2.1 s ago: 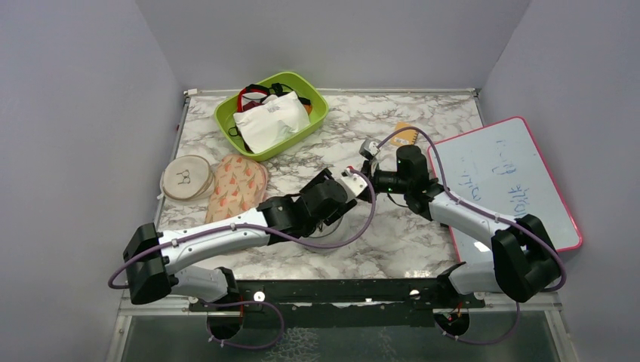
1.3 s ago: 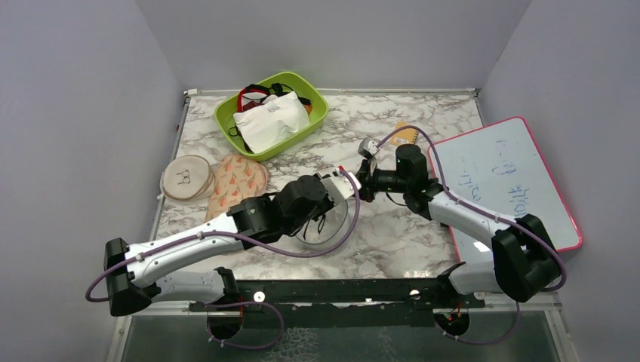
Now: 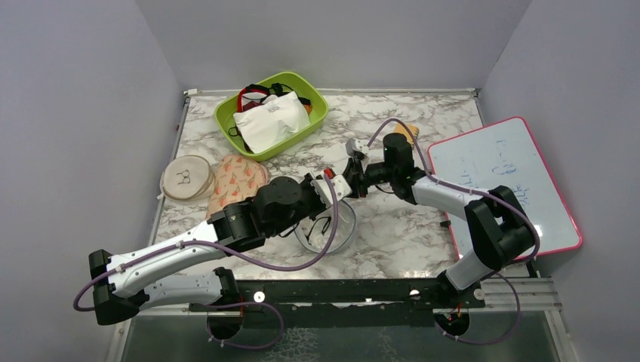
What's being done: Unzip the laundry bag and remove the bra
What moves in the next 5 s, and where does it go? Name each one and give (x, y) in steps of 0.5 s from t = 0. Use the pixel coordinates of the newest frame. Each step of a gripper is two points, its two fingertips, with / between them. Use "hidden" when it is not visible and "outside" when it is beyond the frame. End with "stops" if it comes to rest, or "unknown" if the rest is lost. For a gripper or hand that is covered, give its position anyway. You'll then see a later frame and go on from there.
robot's left gripper: (335, 185)/(337, 187) (330, 185)/(332, 187) (324, 176)/(326, 177) (323, 173)/(325, 174) (319, 168)/(321, 169) (297, 157)/(300, 158) (272, 145)/(296, 156) (320, 196)/(332, 198) (341, 207)/(352, 210) (335, 211)/(346, 213) (339, 206)/(353, 208)
robot's right gripper: (329, 195)/(328, 192) (344, 182)/(356, 170) (351, 200)/(365, 194) (349, 213)/(361, 209) (348, 216)/(352, 215) stops

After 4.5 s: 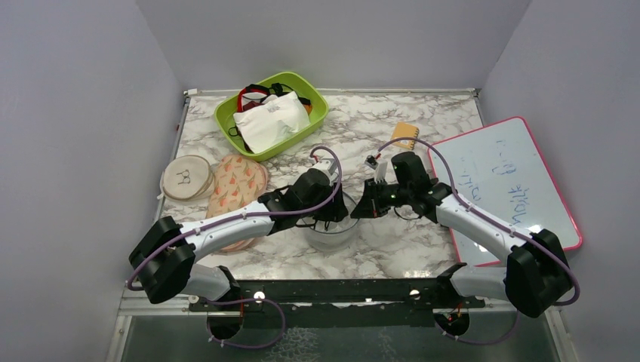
white satin bra: (331, 217) (331, 217) (332, 215) (338, 207) (343, 182) (341, 137) (331, 131) (322, 136) (328, 131) (308, 134) (324, 121)
robot's left gripper: (335, 210)/(347, 212) (340, 206)/(354, 208) (345, 204)/(347, 204) (340, 199)/(341, 199) (345, 161)/(347, 162) (338, 110)/(340, 111) (341, 110)/(343, 111) (311, 116)/(313, 117) (317, 104)/(319, 105) (315, 108)/(317, 109) (316, 102)/(318, 102)

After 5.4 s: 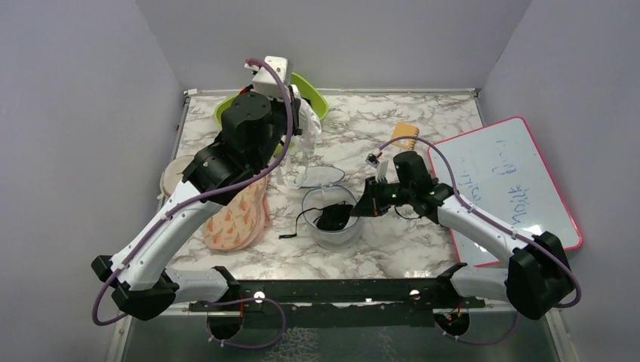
white satin bra: (302, 127) (271, 115) (272, 112) (282, 111) (285, 111) (284, 105) stops
robot's left gripper: (296, 99)/(298, 99) (261, 68)/(263, 68) (266, 81)/(268, 81) (285, 94)/(286, 94) (284, 109)/(292, 109) (248, 82)/(279, 78) (276, 171)/(300, 170) (315, 196)/(326, 200) (336, 216)/(346, 220) (333, 213)/(343, 216) (340, 217)/(349, 219)

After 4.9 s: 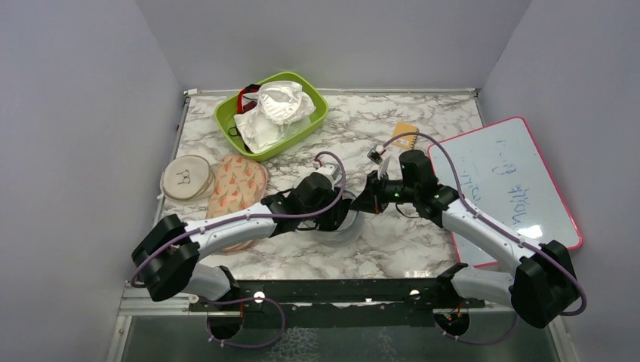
white mesh laundry bag: (332, 207) (332, 211) (335, 212) (342, 209) (334, 221) (335, 219) (335, 216) (335, 213) stops
black bra: (331, 215) (333, 219) (338, 219) (343, 221) (338, 222) (339, 215) (341, 200) (331, 154) (312, 117) (283, 100) (254, 82)
robot's left gripper: (337, 215)/(346, 217) (345, 225)/(354, 227) (342, 224)/(362, 228) (355, 222)/(358, 223) (340, 218)/(342, 219) (346, 198)/(347, 199) (354, 162)/(356, 164) (338, 89)/(340, 91) (318, 24)/(321, 25) outside (231, 8)/(233, 7)
robot's right gripper: (350, 206)/(350, 206) (352, 211)/(352, 211) (354, 213)/(355, 213) (359, 224)/(360, 224) (363, 223)/(363, 223) (360, 225)/(360, 225) (359, 226)/(360, 226) (359, 225)/(359, 225) stops

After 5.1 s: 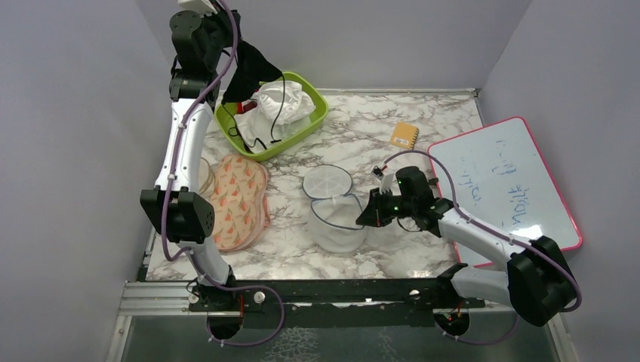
white mesh laundry bag: (335, 210) (335, 210) (335, 210) (335, 210) (335, 210) (335, 210) (337, 209) (340, 207) (340, 206) (341, 198) (337, 181)
black bra: (250, 80) (254, 90) (262, 100) stops
robot's left gripper: (234, 14)/(236, 13) (245, 42)/(247, 42) (258, 98)/(260, 98) (259, 123)/(260, 122) (259, 145)/(261, 144) (239, 129)/(262, 122) (274, 195)/(295, 190) (300, 213)/(312, 206) (311, 200)/(319, 193) (317, 177)/(317, 176) (312, 154)/(313, 155)
robot's right gripper: (357, 221)/(357, 221) (357, 221)/(357, 221) (356, 221)/(356, 221) (355, 221)/(356, 220) (355, 220)/(356, 220) (357, 217)/(358, 216) (359, 206)/(360, 206) (361, 207)/(362, 206) (361, 207)/(362, 206) (361, 208)/(363, 207) (366, 201)/(368, 201)

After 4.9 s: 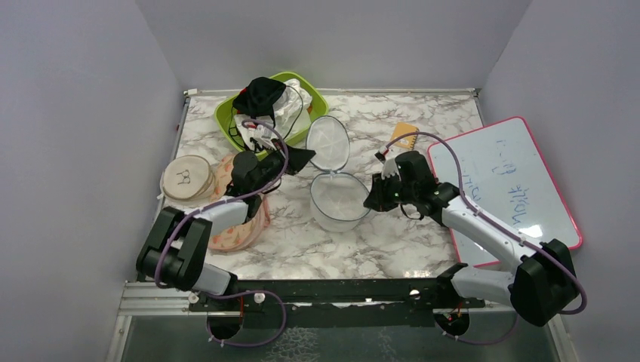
white mesh laundry bag: (336, 180) (340, 187) (342, 195) (336, 206) (333, 209) (332, 208) (332, 203) (332, 196) (329, 193) (323, 202) (320, 202)
robot's left gripper: (314, 151)/(315, 151) (320, 162)/(322, 164) (324, 173)/(325, 175) (328, 195)/(329, 197) (325, 191)/(325, 193) (324, 191)/(325, 193) (324, 191)/(325, 193) (322, 167)/(330, 200) (304, 143)/(319, 175) (285, 128)/(307, 154) (283, 127)/(305, 152)
robot's right gripper: (365, 203)/(367, 202) (366, 186)/(369, 185) (371, 177)/(377, 176) (377, 174)/(391, 169) (357, 179)/(375, 177) (358, 177)/(369, 190) (356, 179)/(356, 180) (355, 179)/(355, 179) (353, 176)/(353, 176) (346, 195)/(346, 195) (344, 197)/(344, 197)

